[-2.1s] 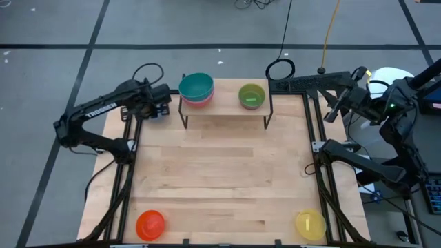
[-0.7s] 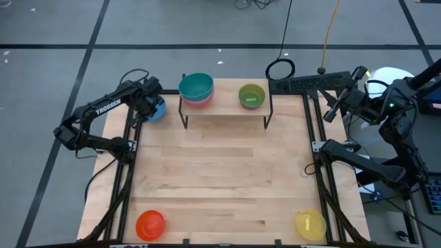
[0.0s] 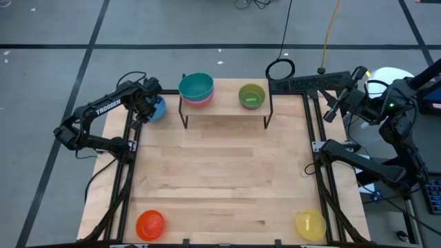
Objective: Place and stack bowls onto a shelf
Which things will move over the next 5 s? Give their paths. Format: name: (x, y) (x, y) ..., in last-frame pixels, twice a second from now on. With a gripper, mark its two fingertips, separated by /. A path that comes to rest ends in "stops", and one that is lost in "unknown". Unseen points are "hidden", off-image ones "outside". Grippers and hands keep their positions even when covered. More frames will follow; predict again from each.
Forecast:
blue bowl: (152, 108) (152, 108) (152, 107) (152, 107) (152, 107) (154, 104) (155, 101) (156, 100) stops
robot's left gripper: (149, 121)/(151, 118) (148, 126)/(150, 123) (148, 121)/(150, 118) (149, 122)/(151, 119) (149, 121)/(151, 118) (148, 121)/(149, 118) (151, 114)/(152, 111) (151, 112)/(153, 109) (151, 113)/(152, 110) (148, 113)/(149, 110) (152, 112)/(153, 109)

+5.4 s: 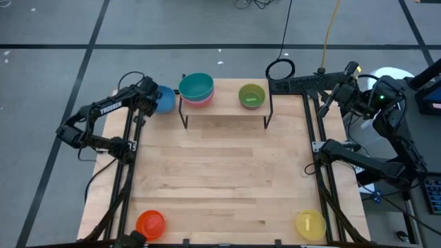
blue bowl: (161, 99) (164, 114) (165, 141) (176, 155) (185, 126) (191, 98) (193, 80) (197, 80) (197, 77) (198, 78) (196, 88)
robot's left gripper: (154, 112)/(155, 111) (152, 122)/(152, 122) (150, 142)/(151, 142) (172, 151)/(172, 151) (189, 124)/(189, 124) (176, 85)/(176, 85) (178, 70)/(178, 70) (185, 73)/(185, 73) (185, 73)/(185, 73) (185, 73)/(185, 73) (183, 84)/(184, 85)

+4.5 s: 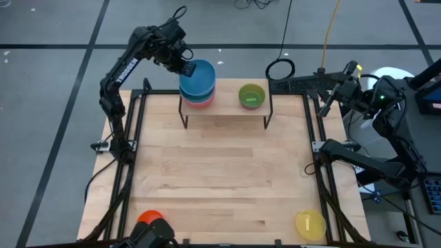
blue bowl: (198, 78) (196, 89) (196, 89) (196, 89) (196, 89) (196, 89) (197, 86) stops
robot's left gripper: (185, 73)/(185, 73) (183, 85)/(184, 85) (182, 78)/(185, 80) (191, 88)/(193, 90) (197, 112)/(197, 112) (192, 119)/(192, 119) (193, 108)/(193, 108) (183, 134)/(184, 134) (172, 167)/(174, 170) (158, 194)/(166, 196) (166, 223)/(174, 222)
robot's right gripper: (308, 80)/(312, 73) (307, 80)/(312, 73) (308, 80)/(312, 73) (308, 80)/(312, 73) (308, 80)/(312, 72) (308, 80)/(312, 72) (308, 80)/(312, 73) (307, 81)/(311, 74) (307, 81)/(311, 74) (314, 82)/(319, 75) (316, 87)/(320, 80)

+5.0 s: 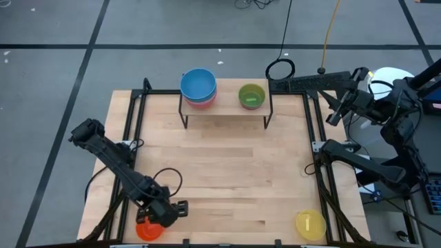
red-orange bowl: (150, 225) (150, 225) (150, 225) (152, 227) (162, 217) (181, 195) (204, 175) (232, 155) (257, 149) (261, 155) (262, 137)
robot's left gripper: (166, 223)/(174, 222) (159, 216)/(166, 215) (163, 226)/(170, 226) (166, 228)/(170, 228) (175, 222)/(175, 222) (185, 203)/(185, 203) (214, 184)/(214, 184) (242, 163)/(242, 163) (263, 160)/(263, 160) (254, 171)/(254, 171) (257, 151)/(257, 152)
robot's right gripper: (316, 87)/(320, 80) (316, 87)/(320, 80) (320, 84)/(324, 76) (320, 83)/(325, 75) (314, 90)/(318, 82) (313, 94)/(316, 86) (311, 96)/(314, 88) (308, 113)/(308, 105) (305, 121)/(303, 114) (296, 130)/(292, 124) (300, 132)/(294, 126)

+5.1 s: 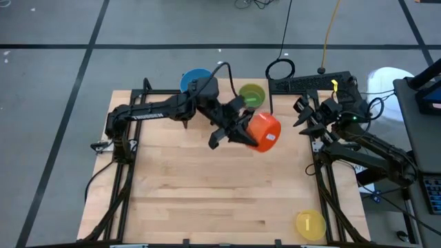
red-orange bowl: (262, 132) (256, 93) (244, 73) (228, 70) (224, 99) (226, 128) (230, 154) (232, 164) (234, 170) (236, 175) (238, 177)
robot's left gripper: (258, 146)/(258, 146) (261, 103)/(261, 103) (251, 84)/(251, 84) (237, 75)/(237, 75) (232, 109)/(232, 109) (226, 156)/(226, 156) (229, 173)/(229, 174) (231, 180)/(231, 181) (233, 184)/(233, 184) (232, 187)/(232, 188) (232, 188)/(232, 188)
robot's right gripper: (299, 132)/(294, 125) (299, 129)/(294, 123) (299, 129)/(294, 122) (298, 124)/(293, 118) (294, 118)/(290, 111) (278, 119)/(275, 115) (263, 137)/(260, 133) (255, 151)/(251, 147) (249, 159)/(244, 155) (248, 171)/(243, 167) (249, 174)/(249, 173)

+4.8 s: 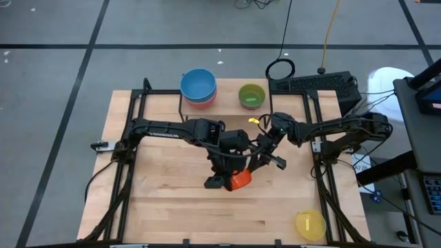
red-orange bowl: (237, 177) (238, 178) (241, 178) (243, 177) (245, 174) (247, 164) (250, 141) (255, 116) (269, 85) (274, 72) (276, 75)
robot's left gripper: (232, 188)/(232, 188) (233, 188)/(233, 188) (233, 187)/(232, 190) (232, 190)/(231, 193) (233, 179)/(232, 182) (232, 175)/(231, 179) (224, 166)/(224, 170) (216, 141)/(216, 145) (212, 134)/(212, 138) (209, 122)/(210, 125) (208, 118)/(209, 121)
robot's right gripper: (249, 173)/(248, 172) (251, 174)/(251, 174) (254, 172)/(254, 172) (258, 173)/(258, 173) (261, 172)/(261, 172) (265, 170)/(265, 170) (269, 157)/(269, 157) (270, 123)/(270, 123) (285, 94)/(285, 94) (287, 78)/(287, 78) (282, 75)/(282, 75)

